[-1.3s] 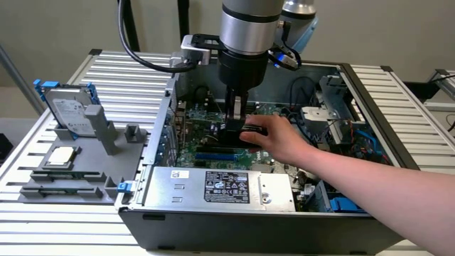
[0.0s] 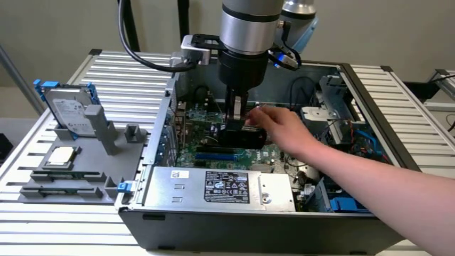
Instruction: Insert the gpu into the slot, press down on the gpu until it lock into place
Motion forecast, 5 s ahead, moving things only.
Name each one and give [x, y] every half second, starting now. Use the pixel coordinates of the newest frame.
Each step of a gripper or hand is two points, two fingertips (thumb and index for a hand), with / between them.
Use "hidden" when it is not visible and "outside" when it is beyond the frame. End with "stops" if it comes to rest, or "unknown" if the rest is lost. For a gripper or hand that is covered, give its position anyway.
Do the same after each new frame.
graphics card with black cooler: [228, 136] [228, 136] [228, 136] [228, 136] [228, 136] [223, 137] [220, 138] [218, 140] stops
gripper: [230, 128]/[230, 134] [230, 128]/[230, 134] [230, 128]/[230, 134] [230, 128]/[230, 134] [229, 127]/[229, 133] [225, 127]/[225, 133] [222, 130]/[222, 136] [222, 132]/[221, 138] [221, 133]/[221, 139] stops

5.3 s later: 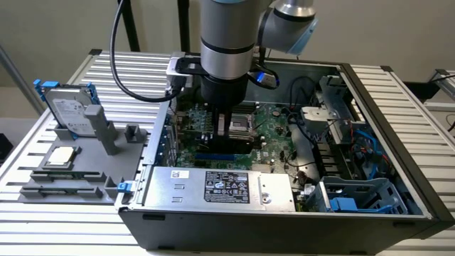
graphics card with black cooler: [215, 142] [215, 142] [215, 142] [215, 142] [215, 147] [215, 151] [215, 156] [222, 156] [256, 137] [290, 118] [299, 120]
human hand: outside outside outside outside outside outside outside outside outside [309, 126]/[308, 105] [311, 110]/[315, 97]

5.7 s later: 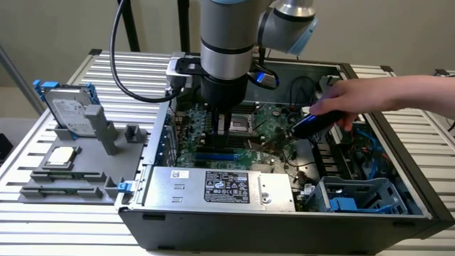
graphics card with black cooler: [300, 131] [295, 132] [285, 131] [267, 126] [250, 121] [234, 117] [224, 116] stops
human hand: [311, 112]/[320, 101] [305, 112]/[316, 103] [296, 111]/[308, 105] [282, 108]/[291, 107] [268, 106]/[275, 110] [255, 102]/[259, 111] [244, 98]/[247, 110] [243, 99]/[247, 111] [244, 100]/[248, 111] [245, 101]/[248, 111] [243, 104]/[246, 108]
gripper: [219, 132]/[219, 145] [220, 130]/[219, 142] [220, 123]/[220, 135] [221, 115]/[220, 127] [221, 107]/[221, 119] [222, 102]/[221, 115] stops

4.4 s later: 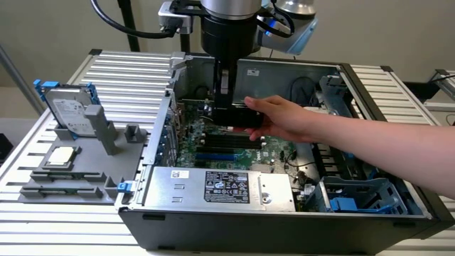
human hand: [245, 100]/[249, 111] [244, 104]/[247, 109] [242, 107]/[245, 107] [240, 110]/[243, 105] [238, 113]/[240, 103] [239, 115]/[240, 102] [240, 115]/[241, 102] [241, 114]/[241, 102] [241, 114]/[241, 102] outside outside

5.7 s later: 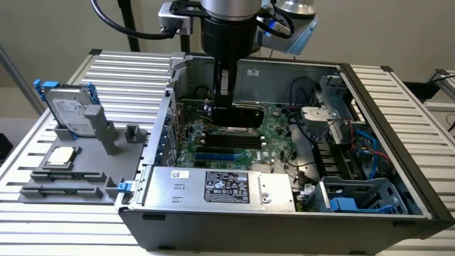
graphics card with black cooler: [224, 116] [224, 119] [223, 124] [222, 127] [221, 130] [220, 132] [219, 134] [218, 137] [217, 138] stops
gripper: [221, 106]/[221, 112] [221, 110]/[221, 117] [221, 115]/[221, 121] [221, 118]/[220, 124] [221, 121]/[220, 127] [220, 124]/[220, 130] [219, 126]/[218, 132] [218, 128]/[218, 135] [218, 130]/[217, 136] stops

